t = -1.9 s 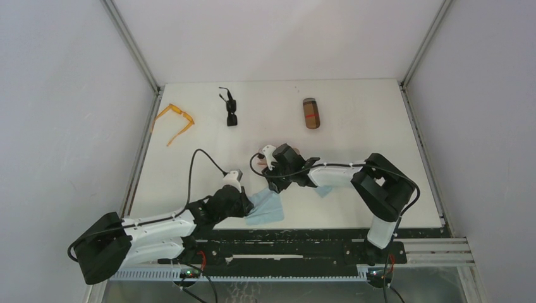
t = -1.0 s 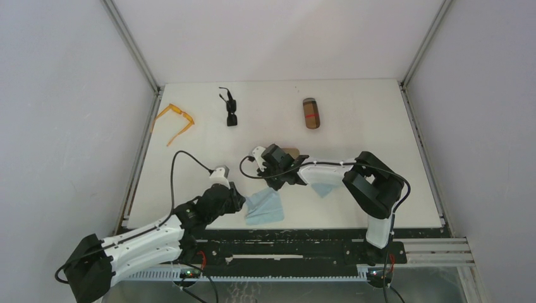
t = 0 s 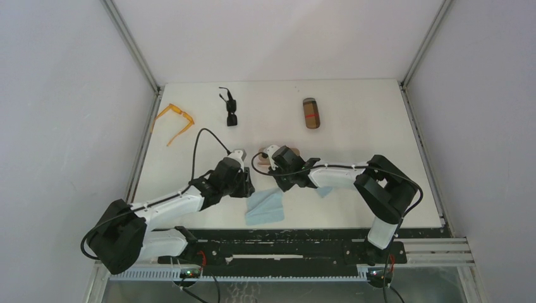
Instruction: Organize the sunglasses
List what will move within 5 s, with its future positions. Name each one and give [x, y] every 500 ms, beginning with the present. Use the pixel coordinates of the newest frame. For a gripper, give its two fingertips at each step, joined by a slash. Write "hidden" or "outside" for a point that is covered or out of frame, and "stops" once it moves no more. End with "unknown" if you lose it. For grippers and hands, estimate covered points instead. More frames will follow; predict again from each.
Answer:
left gripper: [250, 196]/[255, 190] [249, 202]/[253, 197] [250, 203]/[254, 199] [250, 202]/[254, 199] [252, 203]/[255, 202] [252, 203]/[255, 202] [249, 200]/[251, 199] stops
right gripper: [281, 188]/[285, 192] [282, 189]/[287, 192] [285, 190]/[290, 194] [286, 191]/[293, 195] [286, 192]/[293, 196] [278, 193]/[286, 198] [275, 189]/[282, 194] [272, 188]/[279, 192] [270, 188]/[277, 192] [269, 188]/[275, 191] [277, 191]/[282, 194]

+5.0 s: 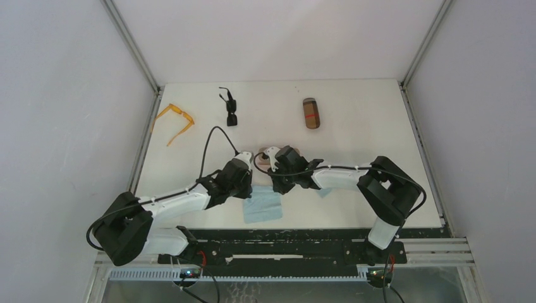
right gripper: [277, 192]/[282, 194] [277, 182]/[282, 186] [282, 189]/[287, 193] [281, 193]/[288, 198] [279, 196]/[287, 201] [281, 202]/[290, 207] [280, 202]/[288, 208] [276, 196]/[283, 201] stops

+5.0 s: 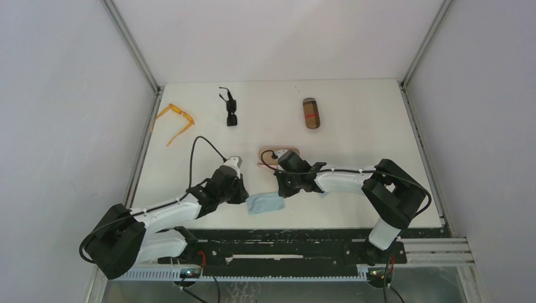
light blue cleaning cloth: [265, 203] [265, 203] [267, 202] [267, 202] [267, 201] [266, 201] [266, 201] [266, 201] [268, 196] [272, 185] [275, 172]
left gripper: [245, 200]/[249, 196] [245, 195]/[250, 190] [248, 200]/[252, 195] [249, 203]/[253, 198] [249, 203]/[253, 198] [249, 203]/[252, 198] [249, 202]/[253, 196] [250, 201]/[254, 197] [252, 196]/[255, 193] [255, 184]/[259, 180] [259, 172]/[263, 167]
right gripper: [280, 195]/[284, 198] [281, 195]/[284, 198] [281, 195]/[284, 198] [281, 195]/[285, 198] [281, 195]/[285, 198] [281, 195]/[285, 198] [281, 195]/[285, 198] [281, 195]/[285, 198] [282, 189]/[285, 192] [286, 182]/[290, 184] [291, 173]/[294, 175]

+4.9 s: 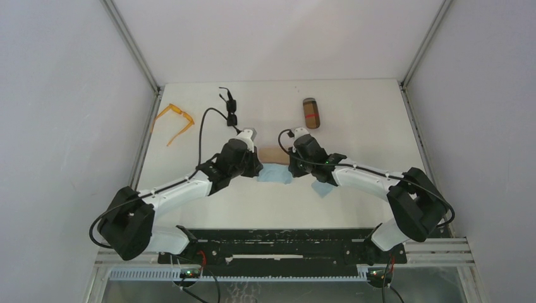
light blue cleaning cloth: [275, 173] [278, 166] [279, 161] [279, 158] stops
left gripper: [259, 172]/[263, 167] [262, 166]/[265, 161] [263, 160]/[266, 156] [263, 158]/[267, 154] [264, 156]/[267, 153] [263, 156]/[267, 153] [263, 155]/[266, 151] [262, 154]/[266, 149] [263, 153]/[267, 147] [263, 151]/[269, 144] [262, 147]/[268, 140]
right gripper: [291, 174]/[294, 177] [293, 164]/[297, 166] [295, 158]/[298, 161] [295, 156]/[298, 158] [295, 153]/[298, 156] [294, 153]/[298, 155] [294, 152]/[298, 155] [293, 151]/[298, 154] [293, 150]/[298, 154] [294, 148]/[299, 153] [296, 145]/[301, 151]

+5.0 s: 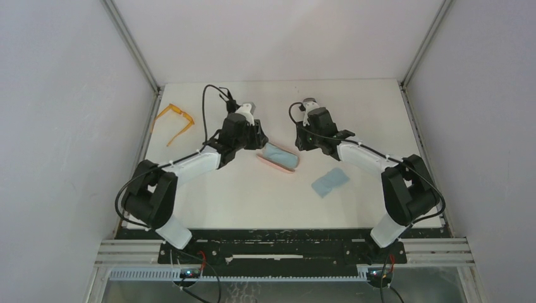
black sunglasses: [230, 108] [230, 108] [230, 108] [230, 108] [230, 108] [230, 108] [231, 111] [236, 117] [265, 146] [267, 156] [269, 157]
left gripper: [262, 147]/[268, 140] [238, 155]/[243, 146] [228, 156]/[234, 151] [229, 126]/[235, 121] [232, 113]/[239, 107] [232, 111]/[236, 107] [228, 116]/[232, 111] [228, 124]/[232, 119] [252, 154]/[256, 150] [254, 163]/[258, 159] [256, 164]/[260, 160]
right gripper: [296, 145]/[301, 151] [306, 156]/[311, 163] [311, 170]/[318, 178] [311, 176]/[318, 184] [309, 177]/[317, 184] [307, 175]/[315, 183] [308, 171]/[317, 181] [310, 166]/[319, 179] [309, 158]/[322, 178] [288, 170]/[303, 189] [284, 160]/[298, 176]

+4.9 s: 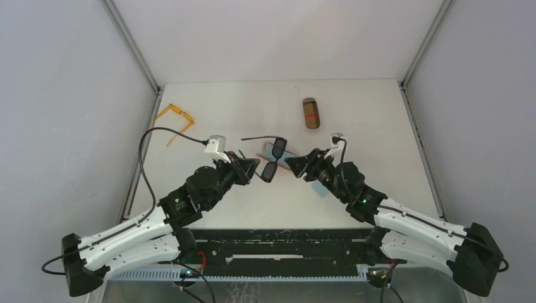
black sunglasses: [269, 157] [271, 157] [272, 157] [272, 157] [273, 158] [274, 158] [287, 153] [315, 141] [303, 146] [296, 150] [290, 156]
left gripper: [255, 164]/[260, 160] [258, 165]/[262, 161] [260, 165]/[264, 161] [260, 165]/[264, 161] [259, 166]/[264, 161] [259, 169]/[265, 161] [260, 178]/[270, 163] [261, 182]/[271, 165] [266, 177]/[272, 158] [270, 174]/[271, 148] [275, 172]/[276, 145]
right gripper: [285, 160]/[298, 177] [281, 160]/[294, 175] [277, 159]/[290, 172] [278, 159]/[289, 170] [278, 159]/[287, 168] [279, 160]/[285, 165] [293, 155]/[297, 159] [320, 145]/[323, 150] [310, 148]/[313, 152] [305, 152]/[307, 156] [297, 157]/[299, 161]

